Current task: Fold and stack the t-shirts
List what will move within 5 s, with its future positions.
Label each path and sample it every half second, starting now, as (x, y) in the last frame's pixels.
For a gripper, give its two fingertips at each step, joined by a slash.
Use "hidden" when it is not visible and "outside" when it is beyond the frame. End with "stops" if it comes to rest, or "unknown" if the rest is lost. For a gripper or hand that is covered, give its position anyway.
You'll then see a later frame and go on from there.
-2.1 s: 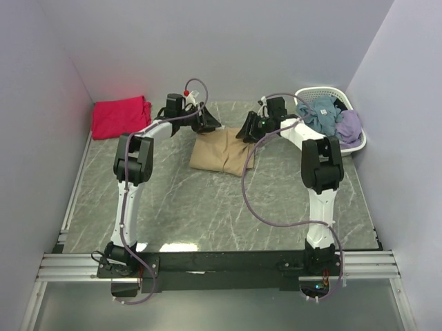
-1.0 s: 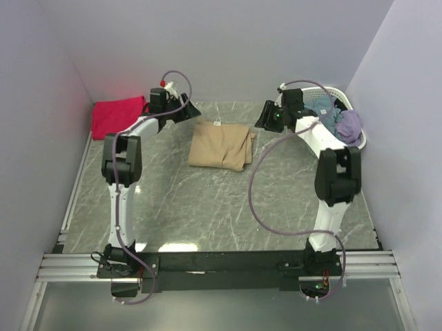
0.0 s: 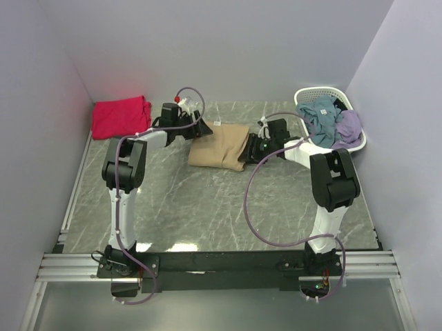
robot's left gripper: (203, 135)/(213, 133) (204, 137)/(213, 134) (205, 135)/(214, 133) (204, 136)/(214, 134) (191, 143)/(203, 141) (194, 175)/(207, 173) (192, 170)/(204, 168) (198, 168)/(205, 167) (198, 162)/(198, 162) stops
robot's right gripper: (238, 160)/(245, 162) (240, 164)/(240, 164) (248, 164)/(248, 164) (246, 167)/(253, 168) (244, 167)/(251, 168) (245, 164)/(252, 165) (245, 164)/(252, 165) (247, 164)/(251, 165) (249, 164)/(249, 164) (251, 163)/(251, 163) (258, 159)/(258, 159)

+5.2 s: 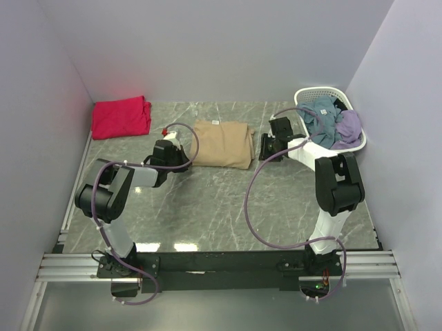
robot's left gripper: (191, 163)/(191, 163) (188, 164)/(193, 163) (189, 163)/(193, 163) (191, 164)/(192, 163) (192, 163)/(192, 163) (192, 162)/(192, 162) (193, 163)/(194, 163) (182, 155)/(195, 154) (194, 134)/(205, 132) (197, 131)/(207, 130) (198, 134)/(208, 132)
robot's right gripper: (260, 159)/(266, 160) (252, 163)/(259, 164) (242, 166)/(249, 167) (242, 168)/(248, 169) (244, 167)/(244, 167) (250, 166)/(250, 166) (256, 163)/(259, 163) (257, 152)/(268, 153) (247, 145)/(257, 148) (243, 145)/(251, 149) (237, 153)/(237, 153)

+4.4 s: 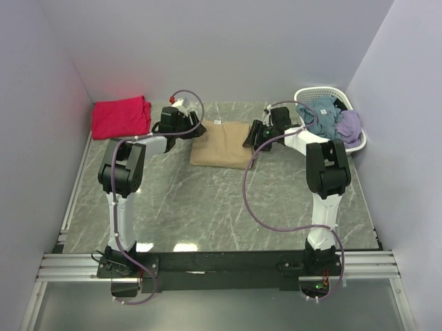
robot's right gripper: (244, 145)/(253, 148) (239, 149)/(242, 151) (235, 149)/(235, 149) (247, 140)/(253, 145) (246, 160)/(254, 165) (243, 159)/(250, 164) (243, 155)/(250, 160) (239, 156)/(246, 161) (234, 157)/(234, 157) (248, 162)/(248, 162) (250, 156)/(261, 161)

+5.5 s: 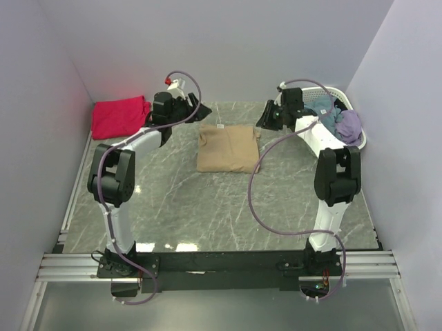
robot's left gripper: (202, 113)/(211, 111) (217, 134)/(224, 132) (212, 133)/(222, 132) (202, 133)/(214, 134) (190, 128)/(204, 129) (203, 127)/(216, 129) (204, 147)/(215, 147) (194, 145)/(207, 146) (176, 123)/(198, 122) (185, 121)/(208, 120) (175, 115)/(200, 113)
robot's right gripper: (257, 125)/(261, 127) (244, 138)/(244, 138) (246, 144)/(246, 144) (251, 145)/(251, 145) (259, 144)/(259, 144) (255, 135)/(257, 136) (254, 151)/(256, 151) (258, 157)/(260, 157) (262, 137)/(276, 139) (258, 140)/(280, 141) (262, 139)/(284, 139)

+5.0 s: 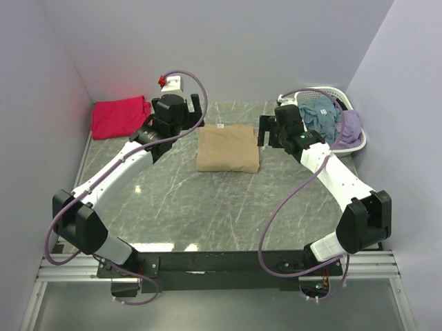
tan folded t-shirt: (229, 148) (229, 148) (229, 148) (229, 148) (229, 148) (229, 148) (232, 149) (248, 151) (255, 151) stops
robot's left gripper: (175, 115)/(200, 113) (175, 118)/(200, 116) (176, 118)/(200, 116) (171, 132)/(192, 128) (188, 142)/(204, 138) (195, 151)/(209, 148) (213, 149)/(223, 148) (228, 153)/(231, 153) (235, 154)/(235, 154) (234, 152)/(243, 151) (234, 152)/(244, 151)
robot's right gripper: (262, 139)/(284, 140) (263, 139)/(285, 140) (262, 139)/(285, 140) (265, 139)/(287, 140) (265, 139)/(287, 140) (265, 139)/(287, 141) (265, 140)/(287, 141) (265, 142)/(288, 144) (272, 142)/(294, 146) (269, 154)/(287, 161) (266, 155)/(283, 162)

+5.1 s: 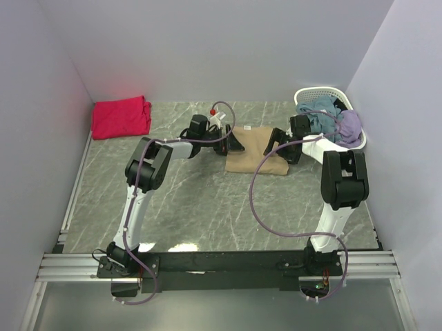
tan folded t-shirt: (257, 151) (258, 150) (254, 149) (243, 146) (229, 134) (195, 114) (168, 111) (144, 107) (129, 106) (120, 108) (118, 111)
robot's left gripper: (235, 152)/(244, 150) (240, 152)/(247, 150) (244, 156)/(244, 156) (224, 143)/(224, 143) (212, 124)/(212, 124) (181, 103)/(181, 103) (154, 98)/(154, 98) (120, 97)/(120, 97) (106, 88)/(106, 88) (91, 89)/(91, 89) (87, 111)/(107, 107)
robot's right gripper: (265, 154)/(282, 161) (261, 153)/(277, 161) (260, 153)/(276, 160) (269, 144)/(287, 151) (269, 145)/(288, 151) (263, 149)/(281, 155) (254, 151)/(272, 156) (244, 153)/(262, 156) (239, 153)/(257, 156) stops

